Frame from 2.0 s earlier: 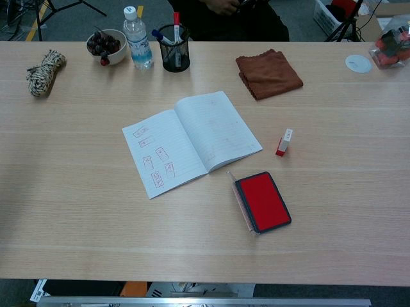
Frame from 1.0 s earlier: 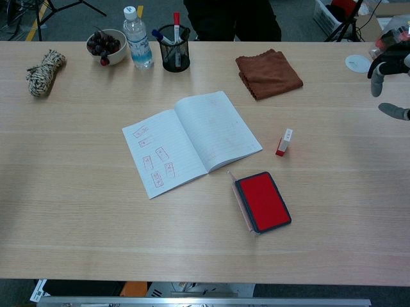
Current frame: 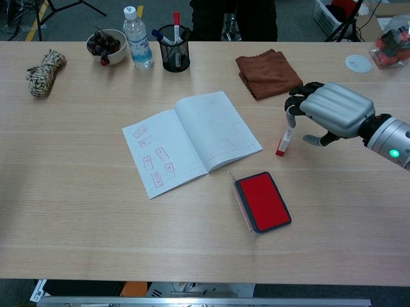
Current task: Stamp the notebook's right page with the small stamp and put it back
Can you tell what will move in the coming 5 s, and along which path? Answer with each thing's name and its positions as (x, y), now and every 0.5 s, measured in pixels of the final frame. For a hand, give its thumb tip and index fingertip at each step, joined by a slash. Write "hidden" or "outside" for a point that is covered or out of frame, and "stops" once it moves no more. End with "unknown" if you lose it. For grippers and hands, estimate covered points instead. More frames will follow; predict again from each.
small white and red stamp: (284, 143) (284, 143) (284, 143) (284, 143) (284, 142) (287, 144) (287, 144) (277, 130) (251, 126) (239, 133) (236, 136)
silver robot hand: (304, 138)/(293, 126) (296, 138)/(284, 127) (293, 140)/(281, 129) (293, 143)/(282, 132) (293, 146)/(283, 136) (293, 145)/(285, 137) (290, 145)/(284, 139) (280, 131)/(276, 126) (254, 127)/(249, 121) (242, 133)/(237, 128) (239, 136)/(233, 131)

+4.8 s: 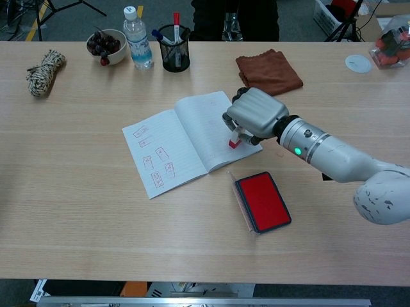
small white and red stamp: (237, 136) (235, 136) (233, 136) (232, 137) (233, 138) (260, 128) (276, 126) (276, 131) (278, 132) stops
silver robot hand: (240, 136)/(234, 130) (237, 137)/(232, 131) (235, 139)/(230, 132) (235, 140)/(229, 133) (235, 139)/(230, 133) (263, 130)/(258, 124) (279, 128)/(274, 122) (280, 133)/(274, 127) (282, 134)/(274, 127) (288, 127)/(278, 116) (319, 107)/(307, 91)

